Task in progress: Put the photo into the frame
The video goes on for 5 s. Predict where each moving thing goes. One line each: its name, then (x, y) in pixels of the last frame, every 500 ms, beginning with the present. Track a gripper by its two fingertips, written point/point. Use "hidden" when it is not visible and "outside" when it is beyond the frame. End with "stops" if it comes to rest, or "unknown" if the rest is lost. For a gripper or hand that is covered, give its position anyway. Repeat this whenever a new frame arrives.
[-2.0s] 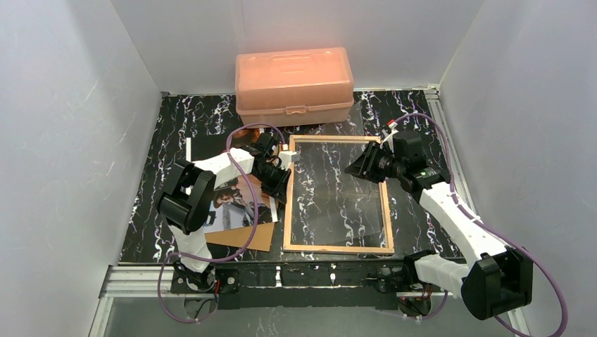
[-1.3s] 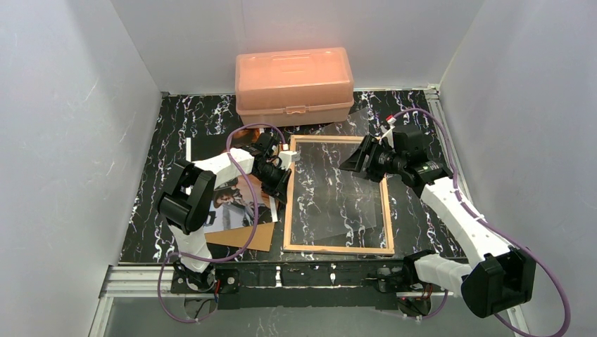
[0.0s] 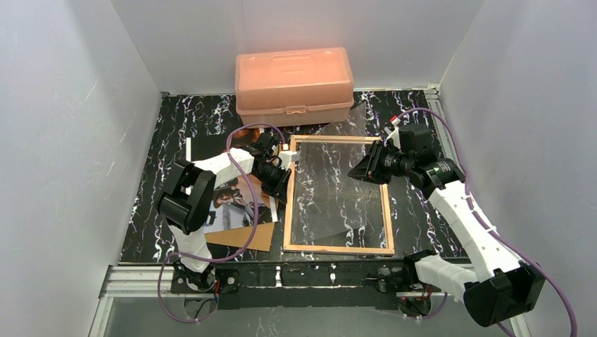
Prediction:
clear plastic pane: (331, 180) (329, 179) (326, 178) (326, 178) (329, 180) (332, 182) (335, 186) (336, 189) (336, 192) stops
robot's right gripper: (348, 174)/(352, 175) (349, 174)/(349, 174) (342, 171)/(342, 171) (343, 171)/(343, 171) (346, 174)/(347, 174) (347, 185)/(355, 187) (350, 192)/(369, 195) (355, 196)/(376, 199) (356, 201)/(379, 203) stops

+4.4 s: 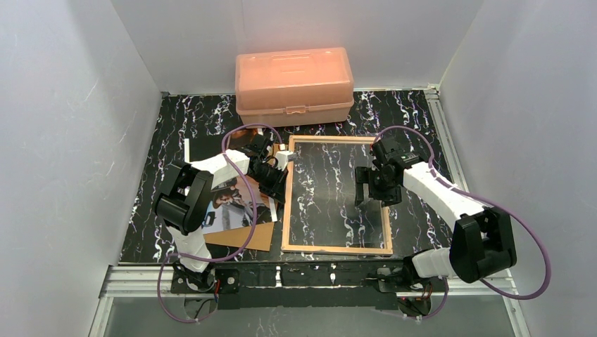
robot's left gripper: (284, 202)/(285, 203) (284, 202)/(285, 203) (284, 203)/(285, 203) (284, 203)/(285, 203) (283, 203)/(283, 203) (265, 180)/(267, 181) (181, 181)/(197, 180) (173, 194)/(184, 194) (181, 197)/(187, 197) stops
robot's right gripper: (356, 204)/(380, 206) (356, 204)/(381, 205) (356, 206)/(381, 206) (359, 206)/(384, 205) (356, 190)/(380, 191) (338, 172)/(361, 173) (258, 181)/(281, 177) (255, 182)/(277, 179) (254, 184)/(276, 182) (250, 181)/(271, 182) (246, 180)/(265, 185)

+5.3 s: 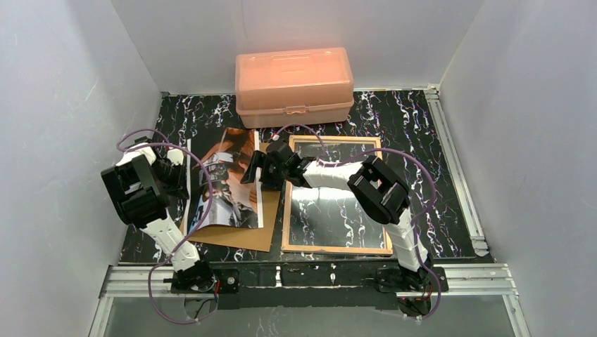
photo print with white back: (224, 180) (222, 178) (222, 174) (225, 174) (229, 178) (239, 167) (250, 157) (241, 158) (236, 166) (236, 173) (244, 179)
robot's left gripper: (188, 198)/(189, 197) (194, 198)/(195, 198) (195, 198)/(195, 198) (195, 199)/(196, 199) (196, 199)/(196, 199) (191, 194)/(195, 194) (195, 169)/(218, 196) (201, 180)/(220, 209) (202, 174)/(212, 191) (204, 176)/(205, 177) (204, 164)/(205, 165)
robot's right gripper: (242, 182)/(260, 188) (237, 187)/(254, 194) (228, 175)/(238, 186) (222, 174)/(230, 184) (236, 180)/(241, 182) (246, 187)/(246, 187) (244, 156)/(244, 156) (243, 140)/(243, 140) (237, 151)/(237, 151) (231, 152)/(243, 161) (289, 188)/(300, 163)

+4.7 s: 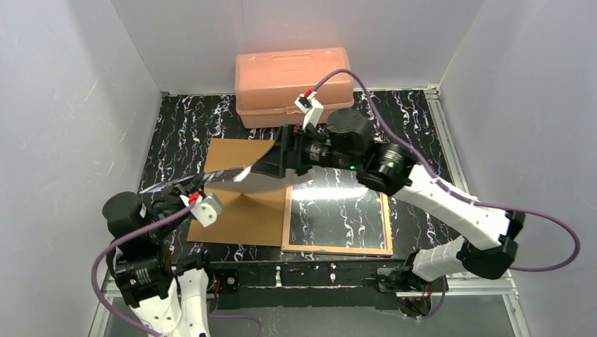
photo print with white back: (239, 177) (248, 181) (247, 182) (248, 183) (244, 180) (262, 163) (312, 177) (333, 185) (331, 187) stops
robot's left gripper: (204, 171)/(205, 171) (208, 168)/(209, 169) (210, 171)/(210, 172) (209, 170)/(210, 170) (186, 139)/(211, 164) (166, 125)/(201, 148) (173, 136)/(205, 158) (178, 145)/(209, 168) (179, 147)/(209, 170) (180, 148)/(209, 171) (181, 152)/(211, 174)
robot's right gripper: (252, 168)/(270, 163) (308, 201)/(315, 165) (289, 197)/(295, 169) (281, 192)/(284, 173) (273, 183)/(273, 183) (308, 146)/(308, 146) (353, 164)/(353, 164) (357, 168)/(357, 168) (356, 169)/(356, 169) (356, 170)/(357, 170) (351, 170)/(371, 169)

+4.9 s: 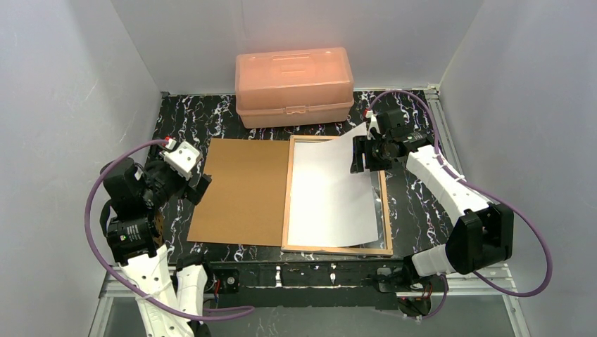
wooden picture frame: (336, 194) (336, 194) (336, 194) (336, 194) (339, 194) (348, 194) stops
photo print with white back: (332, 190) (336, 194) (336, 194) (336, 194) (339, 194) (348, 194) stops
robot's left gripper: (181, 150)/(210, 173) (183, 156)/(211, 178) (180, 166)/(206, 179) (167, 177)/(193, 185) (167, 180)/(193, 187) (171, 184)/(193, 189) (176, 193)/(187, 194) (188, 191)/(193, 192) (196, 189)/(196, 189) (198, 189)/(198, 189) (205, 191)/(205, 191)
robot's right gripper: (351, 171)/(368, 169) (359, 166)/(385, 165) (302, 178)/(327, 172) (257, 206)/(281, 196) (261, 202)/(285, 195) (268, 198)/(292, 195) (265, 195)/(289, 196) (260, 196)/(284, 199) (258, 197)/(282, 200) (258, 197)/(281, 203) (264, 193)/(287, 200)

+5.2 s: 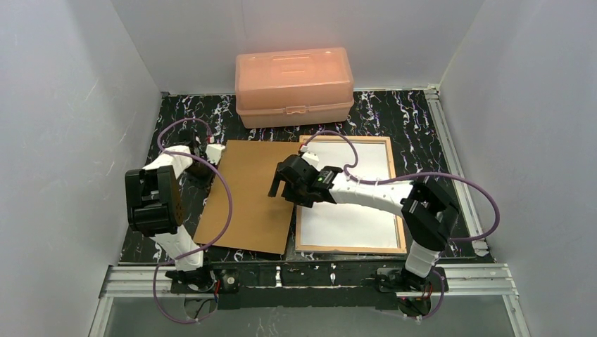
brown backing board: (251, 195) (269, 196) (272, 198) (273, 199) (274, 200) (274, 199) (272, 196) (269, 191) (259, 172) (241, 157) (237, 157)
robot's left gripper: (210, 192)/(210, 192) (225, 196)/(225, 197) (227, 198)/(228, 199) (227, 198)/(228, 199) (228, 200)/(229, 201) (228, 201)/(229, 201) (230, 201)/(230, 202) (227, 195)/(233, 199) (209, 181)/(228, 216) (212, 204)/(225, 234) (212, 195)/(216, 205)
robot's right gripper: (270, 194)/(293, 201) (290, 190)/(312, 201) (299, 186)/(320, 196) (303, 194)/(323, 202) (302, 201)/(319, 207) (304, 201)/(316, 207) (303, 196)/(310, 201) (294, 189)/(294, 189) (284, 180)/(284, 180) (274, 158)/(274, 158) (265, 167)/(265, 167)

